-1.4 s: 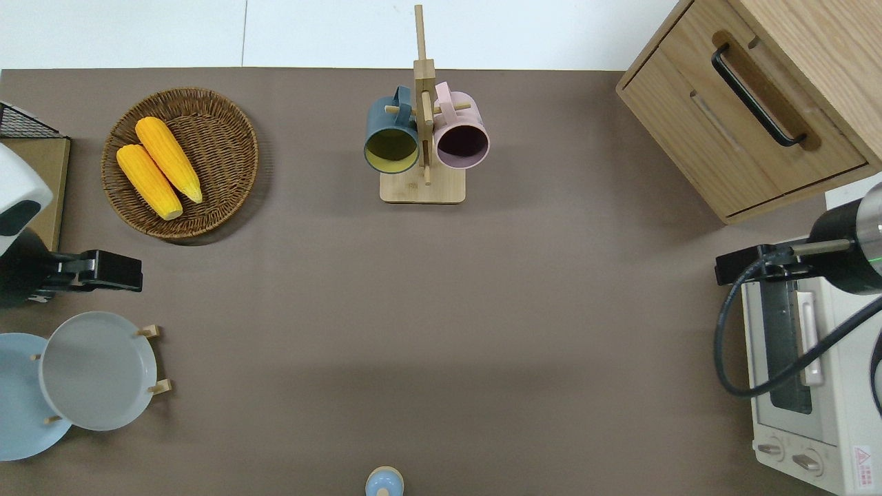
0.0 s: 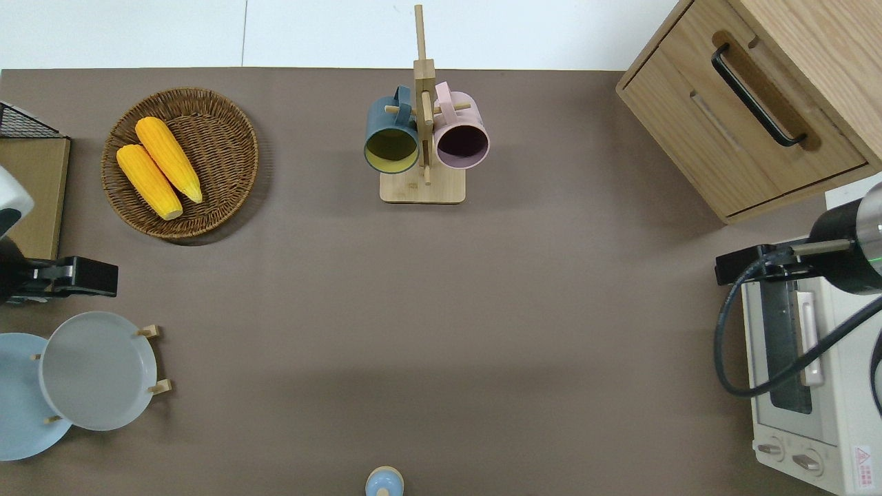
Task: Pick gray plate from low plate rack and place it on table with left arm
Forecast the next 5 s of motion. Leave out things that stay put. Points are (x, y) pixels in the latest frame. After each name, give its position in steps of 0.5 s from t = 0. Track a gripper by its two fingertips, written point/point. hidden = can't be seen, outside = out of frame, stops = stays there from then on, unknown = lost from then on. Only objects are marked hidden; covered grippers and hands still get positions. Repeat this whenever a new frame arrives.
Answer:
gray plate: (98, 371) (98, 371) (98, 371) (98, 371) (98, 371) (99, 371) (99, 370) (95, 369) (76, 371) (49, 370) (12, 364)
left gripper: (117, 278)/(116, 282) (25, 313)/(28, 317) (28, 336)/(33, 342) (56, 352)/(62, 358) (85, 366)/(75, 370) (81, 369)/(64, 371) (76, 370)/(61, 371) (74, 369)/(64, 370) (51, 371)/(43, 371) (23, 369)/(15, 371) outside

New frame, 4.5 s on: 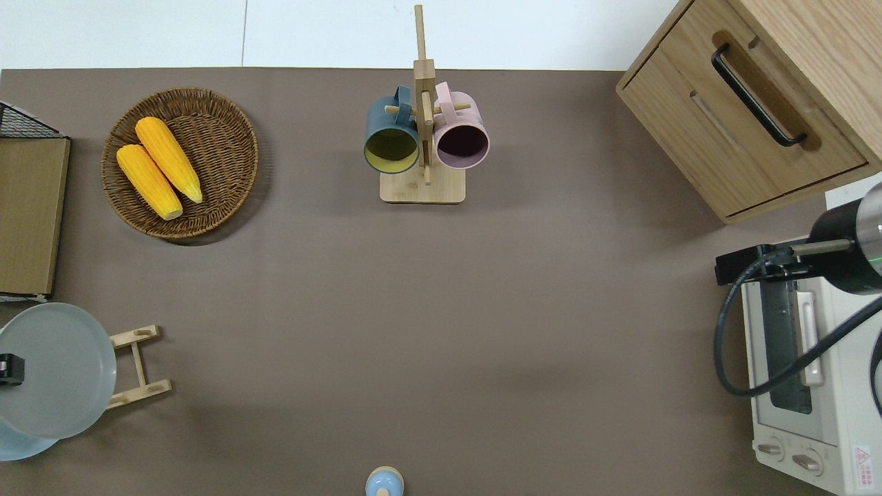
gray plate: (51, 371) (15, 364) (71, 357) (133, 350) (193, 346) (237, 355) (260, 352) (272, 350) (282, 348) stops
left gripper: (23, 369)/(15, 371) outside outside outside (166, 341)/(158, 345) (211, 348)/(202, 352) (235, 346)/(227, 350) (251, 344)/(242, 348) (265, 342)/(256, 346) (238, 316)/(231, 321) (201, 285)/(198, 291)

